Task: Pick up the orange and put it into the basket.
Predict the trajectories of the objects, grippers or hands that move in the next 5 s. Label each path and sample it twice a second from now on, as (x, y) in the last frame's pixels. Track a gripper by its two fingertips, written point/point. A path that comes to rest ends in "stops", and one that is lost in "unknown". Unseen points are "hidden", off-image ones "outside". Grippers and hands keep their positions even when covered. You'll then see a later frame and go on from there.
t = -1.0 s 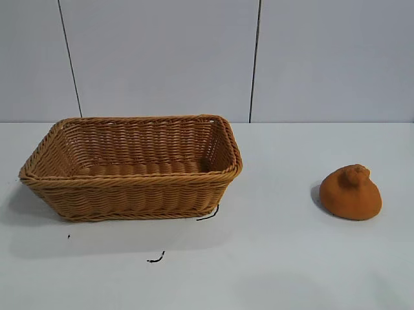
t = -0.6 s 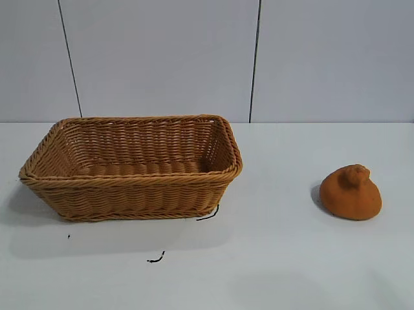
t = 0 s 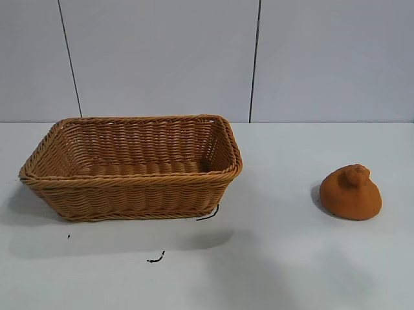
orange with knobby top: (351, 192) (351, 192) (351, 192) (351, 182) (355, 110) (333, 51) (211, 61) (154, 146) (155, 170) stops
black robot gripper: outside (384, 106)/(411, 108) (334, 172)/(390, 174) (341, 190)/(377, 186) (354, 118)/(378, 106) (332, 59)/(354, 46) (210, 70)/(234, 56) (155, 154)/(171, 142) (128, 149)/(183, 139) (203, 96)/(256, 90) (309, 84)/(364, 83)

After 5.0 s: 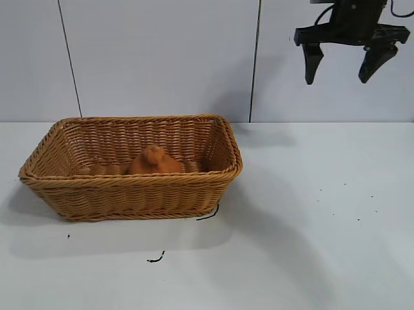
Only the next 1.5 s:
black robot gripper: (309, 84)/(364, 83) (342, 110)/(401, 107) (402, 142)/(413, 140) outside

